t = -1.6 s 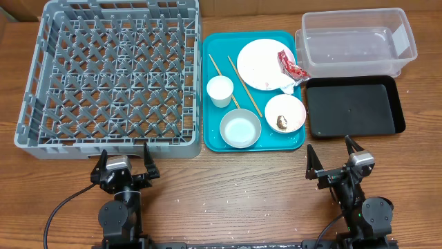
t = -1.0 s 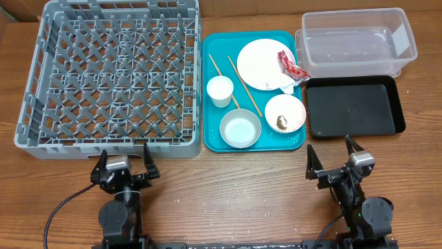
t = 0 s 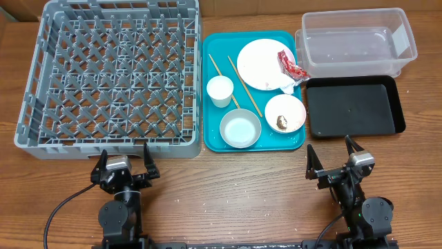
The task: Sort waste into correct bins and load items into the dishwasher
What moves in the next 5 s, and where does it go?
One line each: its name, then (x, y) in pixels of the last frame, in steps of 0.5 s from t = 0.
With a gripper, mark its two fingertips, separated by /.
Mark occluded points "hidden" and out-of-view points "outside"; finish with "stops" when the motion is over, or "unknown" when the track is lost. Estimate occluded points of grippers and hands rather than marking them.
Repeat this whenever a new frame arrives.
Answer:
crumpled white napkin: (276, 71) (276, 71) (276, 71) (276, 71) (276, 71) (276, 71) (276, 71) (276, 71) (276, 71) (276, 70) (271, 50)
robot's right gripper: (310, 145)/(345, 137) (310, 145)/(345, 137) (310, 145)/(345, 137) (310, 145)/(345, 137) (310, 144)/(347, 136) (300, 135)/(335, 119) (278, 52)/(310, 42) (253, 65)/(280, 52) (260, 72)/(287, 63) (258, 76)/(277, 70) (267, 66)/(267, 66)

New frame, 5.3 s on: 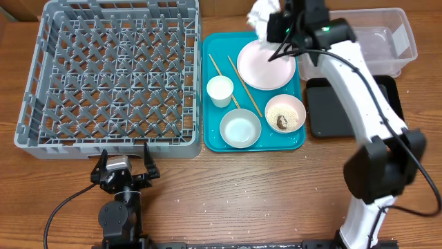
red wrapper: hidden (344, 48) (337, 59) hidden (337, 59) (337, 59) hidden (337, 59) stops
crumpled white napkin: (264, 21) (334, 35) (335, 48) hidden (335, 48) stops
pink bowl: (285, 113) (285, 113) (285, 113) (285, 113) (285, 113) (286, 113) (316, 102) (337, 95) (344, 96) (353, 96) (339, 99)
brown food scrap: (282, 122) (282, 122) (282, 122) (282, 122) (282, 122) (284, 122) (315, 109) (341, 105) (345, 112) (346, 118) (349, 119)
white rice: (283, 118) (283, 118) (283, 118) (283, 118) (283, 117) (284, 117) (315, 105) (341, 103) (344, 110) (343, 116) (345, 116)
robot's right gripper: (276, 23)/(276, 23) (348, 22)/(348, 22) (336, 13)/(355, 33) (262, 88)/(283, 94) (263, 109)/(271, 111) (268, 112)/(268, 112) (293, 84)/(293, 84) (328, 85)/(328, 85) (339, 90)/(339, 91) (366, 85)/(366, 85) (363, 85)/(363, 85)

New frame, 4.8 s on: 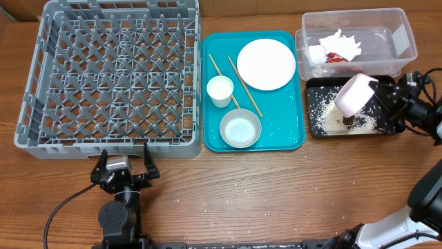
pink bowl: (355, 95) (308, 105) (283, 113) (283, 118) stops
white cup: (220, 91) (220, 91) (220, 91) (220, 91) (220, 91) (220, 91) (220, 91) (224, 89) (223, 70) (206, 62) (191, 74)
robot's left gripper: (107, 151)/(144, 145) (107, 151)/(144, 145) (107, 151)/(144, 145) (107, 151)/(144, 145) (105, 148)/(143, 142) (107, 101)/(151, 106) (136, 78)/(171, 83) (143, 91)/(174, 87) (178, 84)/(195, 81) (197, 80)/(194, 70) (197, 80)/(193, 67)
robot's right gripper: (367, 85)/(367, 85) (312, 90)/(312, 90) (264, 104)/(264, 104) (266, 114)/(266, 114) (248, 105)/(272, 109) (234, 73)/(258, 78) (225, 91)/(240, 94) (236, 96)/(236, 96) (246, 56)/(246, 56) (216, 68)/(216, 68) (199, 79)/(199, 79)

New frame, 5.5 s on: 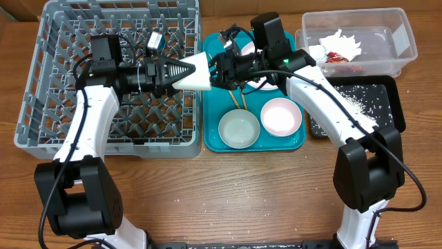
white cup: (191, 73) (181, 67) (173, 102) (174, 127) (177, 129) stops
pale grey bowl: (239, 129) (239, 129) (239, 129) (239, 129) (239, 129) (239, 129) (239, 129) (239, 129) (238, 120) (237, 111) (206, 73)
robot's left gripper: (196, 77)/(194, 70) (180, 67)/(186, 59) (159, 112)/(176, 109) (160, 126)/(188, 122) (159, 91)/(192, 88) (197, 75)/(230, 80) (213, 82)/(239, 87) (221, 111)/(231, 114) (225, 116)/(225, 116) (222, 114)/(222, 114) (164, 25)/(164, 25)
robot's right gripper: (197, 77)/(203, 81) (226, 78)/(241, 86) (238, 83)/(263, 91) (239, 83)/(264, 91) (259, 82)/(289, 91) (284, 94)/(315, 105) (282, 91)/(314, 104) stops

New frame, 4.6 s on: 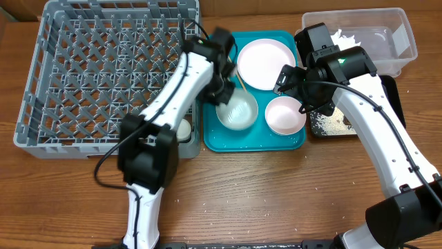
pale grey bowl: (237, 109) (198, 64) (159, 19) (162, 14) (162, 13) (177, 23) (180, 33) stops
robot's left gripper: (218, 102)/(218, 102) (150, 13)/(150, 13) (149, 19)/(149, 19) (153, 16)/(153, 16) (153, 12)/(153, 12) (162, 26)/(169, 32) (163, 40)/(176, 52) (177, 36)/(206, 49) (218, 66)/(247, 68) (240, 82)/(269, 86) (261, 104)/(283, 113)
robot's right gripper: (281, 90)/(315, 104) (281, 90)/(315, 104) (281, 90)/(315, 104) (281, 90)/(315, 104) (281, 90)/(315, 104) (281, 90)/(315, 104) (281, 90)/(315, 104) (281, 90)/(315, 104) (281, 89)/(315, 103) (335, 73)/(367, 99) (381, 75)/(409, 109)

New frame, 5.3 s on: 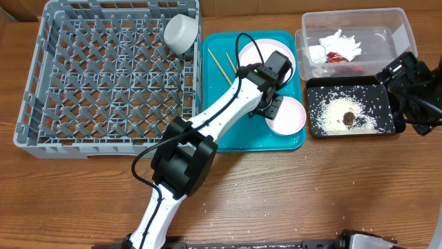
pink bowl: (285, 116) (282, 114) (280, 112) (278, 109) (202, 51) (145, 44) (144, 58) (158, 62) (162, 63) (160, 64) (164, 64)
robot's left gripper: (258, 106)/(270, 111) (262, 108)/(265, 109) (264, 108)/(264, 108) (260, 99)/(260, 99) (154, 30)/(154, 30) (121, 44)/(121, 44) (141, 55)/(141, 55) (148, 59)/(148, 59) (152, 58)/(152, 58) (152, 62)/(152, 62) (155, 62)/(156, 62)

